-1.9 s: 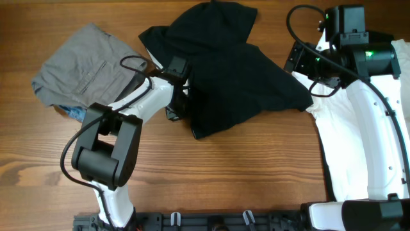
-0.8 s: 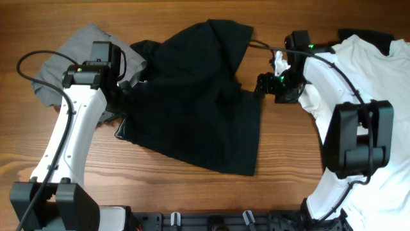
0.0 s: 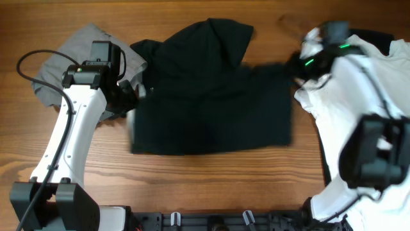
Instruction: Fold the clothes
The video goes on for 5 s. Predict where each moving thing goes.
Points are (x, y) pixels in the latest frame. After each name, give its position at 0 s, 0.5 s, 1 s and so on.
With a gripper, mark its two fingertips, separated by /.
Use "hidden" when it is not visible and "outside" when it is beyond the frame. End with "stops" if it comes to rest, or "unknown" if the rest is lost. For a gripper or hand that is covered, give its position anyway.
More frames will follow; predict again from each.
black shorts: (209, 96) (219, 94) (219, 94) (219, 94) (219, 94) (219, 94) (219, 94) (217, 94) (209, 94) stops
folded gray trousers: (89, 73) (89, 73) (73, 75) (58, 78) (51, 80) stops
robot's left gripper: (120, 111)/(130, 106) (123, 89)/(129, 87) (118, 64)/(118, 64) (84, 65)/(84, 65) (80, 66)/(93, 57) (150, 114)/(166, 108) (165, 164)/(178, 159) (173, 161)/(173, 161) (145, 150)/(145, 150) stops
robot's right gripper: (284, 73)/(285, 74) (296, 51)/(319, 64) (268, 69)/(292, 78) (252, 74)/(277, 81) (254, 68)/(281, 77) (291, 70)/(316, 86) (290, 71)/(316, 88) (290, 78)/(317, 94) (283, 118)/(301, 129) (276, 132)/(293, 144) (285, 119)/(302, 132)

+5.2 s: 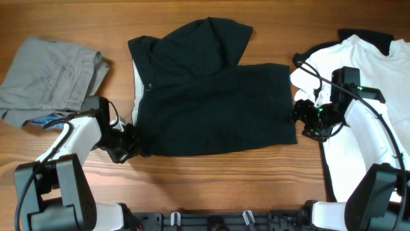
black shorts: (207, 94) (207, 94) (211, 89) (214, 72) (180, 102) (218, 10) (209, 40) (200, 70) (196, 89) (202, 90) (203, 93)
robot's left gripper: (144, 150)/(145, 150) (144, 150)/(145, 150) (143, 150)/(143, 150) (79, 54)/(79, 54) (20, 71)/(20, 71) outside (114, 49)/(115, 49) (134, 111)/(135, 111) (117, 136)/(133, 128) (135, 101)/(138, 100) (152, 112)/(152, 112)
robot's right gripper: (286, 122)/(304, 135) (282, 133)/(291, 144) (291, 129)/(291, 130) (363, 36)/(363, 36) (368, 34)/(369, 35) outside (294, 37)/(294, 37) (267, 97)/(268, 97) (274, 106)/(291, 108) (280, 85)/(289, 88) (268, 121)/(268, 121)

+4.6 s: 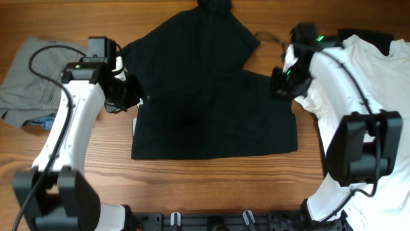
black shorts: (204, 90) (203, 94) (199, 104) (195, 116) (195, 115) (201, 111) (210, 109) stops
robot's left gripper: (138, 100)/(138, 100) (154, 124)/(154, 124) (149, 150)/(149, 150) (126, 150)/(133, 143) (135, 140)/(141, 134) (138, 122)/(143, 117) (135, 113)/(141, 108) (126, 144)/(133, 139) (128, 114)/(136, 110) (146, 111)/(152, 109) (152, 105)/(156, 103)
robot's right gripper: (274, 100)/(275, 100) (268, 122)/(268, 122) (269, 67)/(275, 69) (253, 60)/(270, 66) (250, 63)/(264, 69) (276, 62)/(276, 62) (276, 68)/(290, 76) (287, 66)/(306, 75) (286, 75)/(305, 84) (281, 88)/(297, 95) (278, 96)/(291, 103)

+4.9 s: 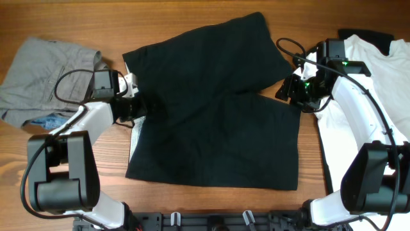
black shorts: (212, 109) (211, 109) (210, 109) (200, 109) (199, 109) (199, 109) (199, 109) (198, 109) (192, 110) (189, 111) (189, 111)
robot's left gripper: (148, 107)/(153, 105) (156, 104)/(156, 104) (151, 103)/(151, 102) (129, 99)/(129, 99) (129, 99)/(129, 99) (129, 100)/(129, 100) (129, 100)/(129, 100) (129, 100)/(129, 100) (116, 100)/(116, 100) (109, 108)/(120, 102) (134, 104)/(142, 101)
robot's right gripper: (278, 96)/(291, 103) (278, 96)/(291, 103) (278, 96)/(291, 103) (282, 102)/(293, 107) (291, 116)/(291, 117) (283, 117)/(283, 117) (280, 117)/(280, 117) (280, 117)/(280, 117) (280, 117)/(281, 117) (281, 118)/(281, 118) (271, 107)/(287, 117)

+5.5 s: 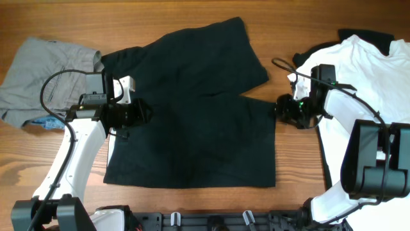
black shorts: (189, 111) (190, 110) (204, 103) (204, 103) (204, 103) (205, 101) (206, 97) (204, 99) stops
robot's left gripper: (142, 114)/(153, 111) (142, 115)/(153, 111) (139, 128)/(153, 123) (126, 167)/(135, 158) (133, 176)/(140, 167) (137, 156)/(137, 156) (140, 138)/(148, 130) (127, 166)/(136, 152) (129, 174)/(135, 165) (133, 167)/(133, 167) (134, 167)/(134, 167)
robot's right gripper: (269, 113)/(282, 120) (270, 111)/(271, 111) (284, 94)/(297, 102) (292, 103)/(309, 116) (287, 118)/(305, 132) (287, 115)/(304, 129) (286, 116)/(304, 130) (286, 117)/(304, 131) (286, 118)/(304, 132) (282, 138)/(299, 153) (283, 158)/(290, 166)

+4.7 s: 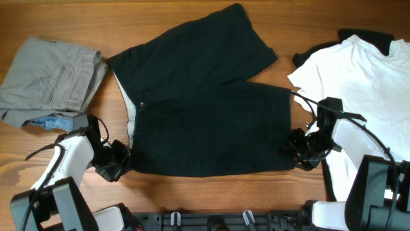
black shorts: (204, 99) (204, 99) (204, 99) (204, 99) (204, 99) (206, 97) (213, 100) (208, 108) (202, 106) (196, 108) (195, 109)
robot's left gripper: (133, 167)/(134, 167) (133, 167)/(134, 166) (133, 166)/(134, 166) (133, 166)/(134, 166) (134, 166)/(134, 166) (133, 160)/(133, 159) (114, 158)/(114, 158) (117, 156)/(117, 156) (116, 145)/(117, 145) (109, 143)/(114, 136) (116, 127)/(117, 126)
robot's right gripper: (281, 152)/(293, 166) (280, 155)/(292, 170) (285, 154)/(297, 168) (281, 168)/(292, 182) (286, 167)/(286, 167) (308, 116)/(308, 117) (332, 87)/(332, 87) (306, 66)/(306, 66) (266, 34)/(267, 35) (246, 31)/(256, 36) (269, 50)/(283, 58)

